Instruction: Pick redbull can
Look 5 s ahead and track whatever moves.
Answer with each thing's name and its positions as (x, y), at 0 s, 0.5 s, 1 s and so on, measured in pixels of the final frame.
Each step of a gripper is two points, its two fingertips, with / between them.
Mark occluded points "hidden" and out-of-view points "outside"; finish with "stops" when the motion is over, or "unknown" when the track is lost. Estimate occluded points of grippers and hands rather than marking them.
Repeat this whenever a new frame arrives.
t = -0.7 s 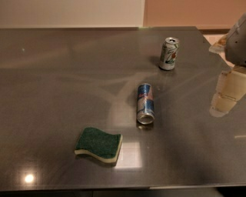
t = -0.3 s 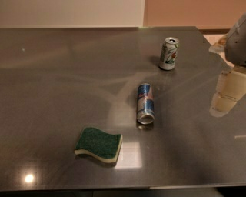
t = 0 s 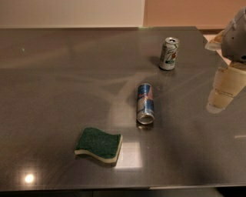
blue and silver Red Bull can: (146, 104) (146, 104) (146, 104) (146, 104) (146, 104) (146, 104) (146, 104) (146, 104) (144, 102) (142, 100) (141, 98)
robot gripper: (206, 47)/(213, 111) (185, 44)/(198, 103) (166, 45)/(185, 100) (148, 50)/(175, 102) (133, 61)/(169, 107) (125, 70)/(166, 110) (118, 79)/(164, 113) (117, 88)/(162, 117) (122, 98)/(155, 117) (128, 104)/(149, 116) (129, 103)/(147, 115)

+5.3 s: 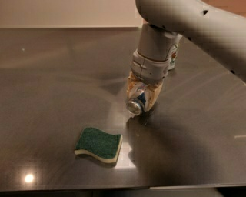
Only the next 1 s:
blue and silver Red Bull can: (141, 94) (141, 83) (143, 71)
robot gripper: (128, 99)/(146, 111) (128, 87)/(147, 101) (128, 73)/(147, 89)

